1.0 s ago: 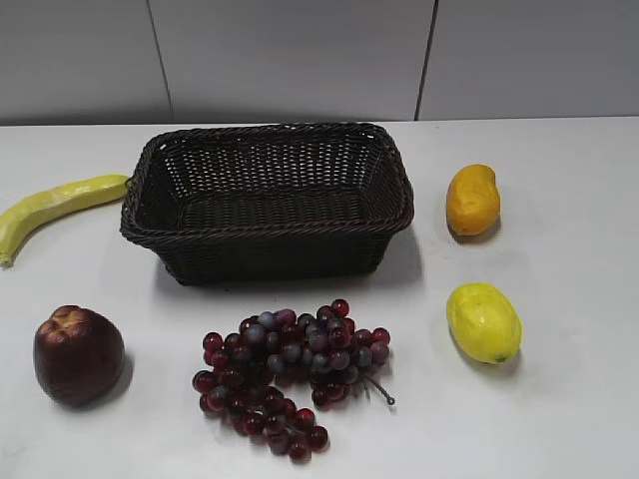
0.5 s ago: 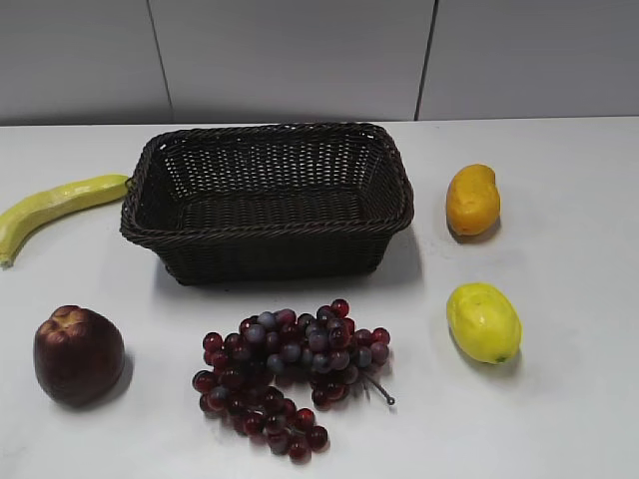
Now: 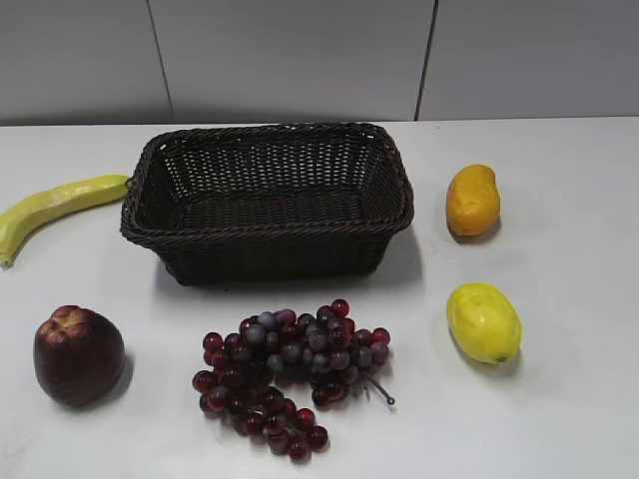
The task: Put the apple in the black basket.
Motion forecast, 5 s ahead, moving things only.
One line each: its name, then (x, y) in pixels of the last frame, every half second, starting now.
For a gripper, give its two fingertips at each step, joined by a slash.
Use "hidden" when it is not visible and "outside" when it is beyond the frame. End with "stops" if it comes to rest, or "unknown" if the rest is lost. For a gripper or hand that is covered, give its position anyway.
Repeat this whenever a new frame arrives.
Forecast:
dark red apple: (79, 355) (79, 355) (79, 355) (79, 355) (79, 355) (79, 355) (79, 355) (74, 360) (63, 307) (92, 162) (197, 162)
robot's left gripper: outside outside outside outside outside/(13, 263) (4, 270)/(67, 285) (20, 321)/(79, 338) (39, 348)/(100, 366) (26, 329)/(81, 351) (54, 120)/(94, 158) (191, 134)/(218, 171)

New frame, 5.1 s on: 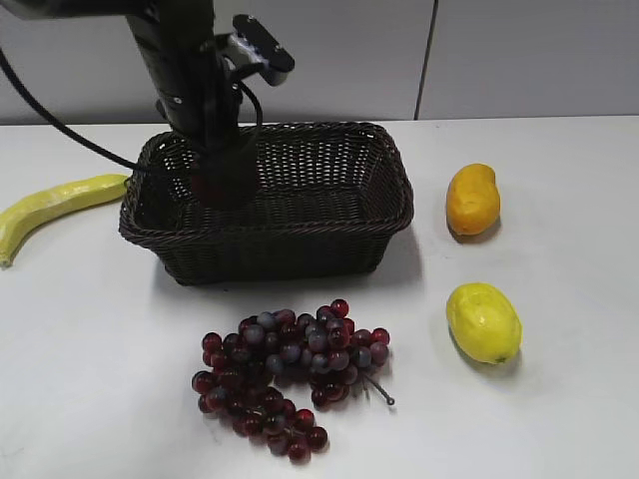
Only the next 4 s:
dark red apple: (225, 174) (264, 196) stops
robot's left gripper: (211, 152)/(236, 188) (249, 183)/(278, 213) (240, 141)/(278, 174) (81, 83)/(132, 102) outside outside outside stops

